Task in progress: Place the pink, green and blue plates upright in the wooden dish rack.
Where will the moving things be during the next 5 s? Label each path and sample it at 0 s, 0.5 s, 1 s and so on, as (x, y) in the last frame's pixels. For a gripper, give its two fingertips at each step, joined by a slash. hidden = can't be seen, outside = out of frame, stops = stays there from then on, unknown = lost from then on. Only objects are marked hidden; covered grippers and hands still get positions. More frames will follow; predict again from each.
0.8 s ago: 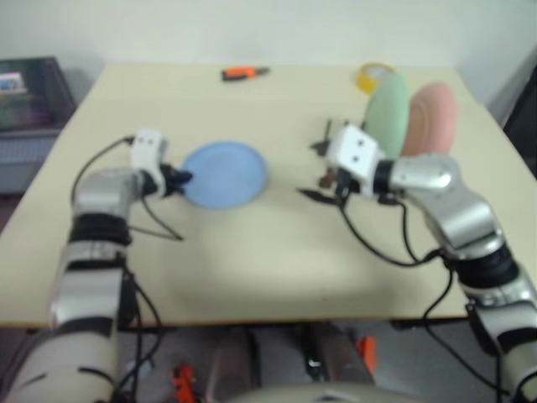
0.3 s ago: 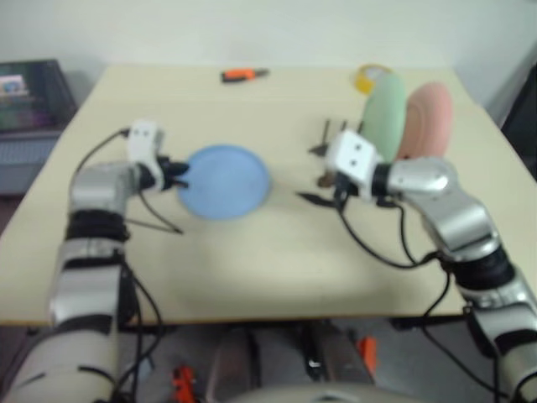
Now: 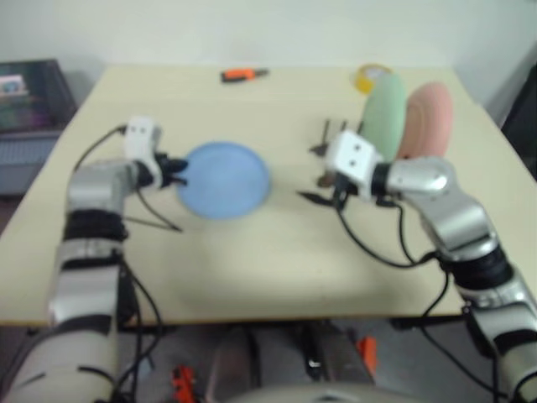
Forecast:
blue plate: (222, 180) (221, 124) (240, 125) (251, 126) (248, 125) (265, 108) (296, 88) (330, 71) (346, 76) (348, 89) (347, 93)
left gripper: (188, 163)/(186, 166) (180, 102)/(178, 106) (199, 100)/(197, 104) (211, 101)/(210, 105) (211, 109)/(214, 112) (191, 84)/(211, 107) (183, 80)/(211, 114) (191, 101)/(217, 133) (196, 113)/(221, 144) (199, 117)/(224, 148) (202, 120)/(226, 150)
right gripper: (308, 150)/(295, 192) (274, 143)/(264, 191) (256, 154)/(252, 187) (246, 165)/(246, 179) (245, 165)/(245, 172) (259, 146)/(259, 150) (291, 108)/(290, 112) (330, 65)/(327, 67) (347, 59)/(344, 61) (350, 73)/(346, 75) (348, 78)/(345, 79)

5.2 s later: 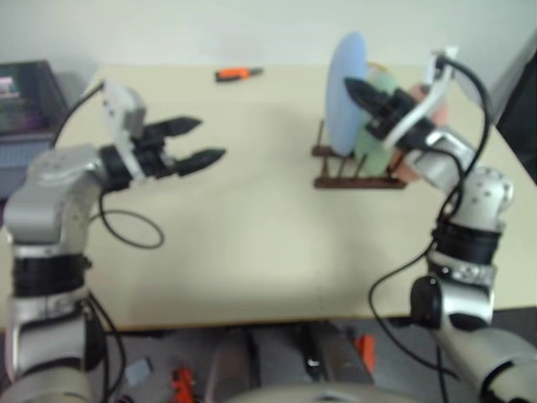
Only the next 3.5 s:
blue plate: (346, 94) (344, 103) (342, 113) (342, 121) (341, 128) (343, 130) (344, 131) (337, 129)
left gripper: (203, 122)/(227, 151) (203, 122)/(227, 152) (204, 123)/(227, 153) (205, 126)/(229, 155) (206, 127)/(230, 156) (198, 130)/(222, 159) (167, 140)/(191, 171) (157, 148)/(182, 178)
right gripper: (347, 78)/(344, 80) (345, 87)/(342, 88) (343, 97)/(340, 99) (353, 97)/(339, 99) (364, 95)/(338, 98) (399, 103)/(370, 117) (518, 153)/(492, 162) (535, 160)/(513, 170)

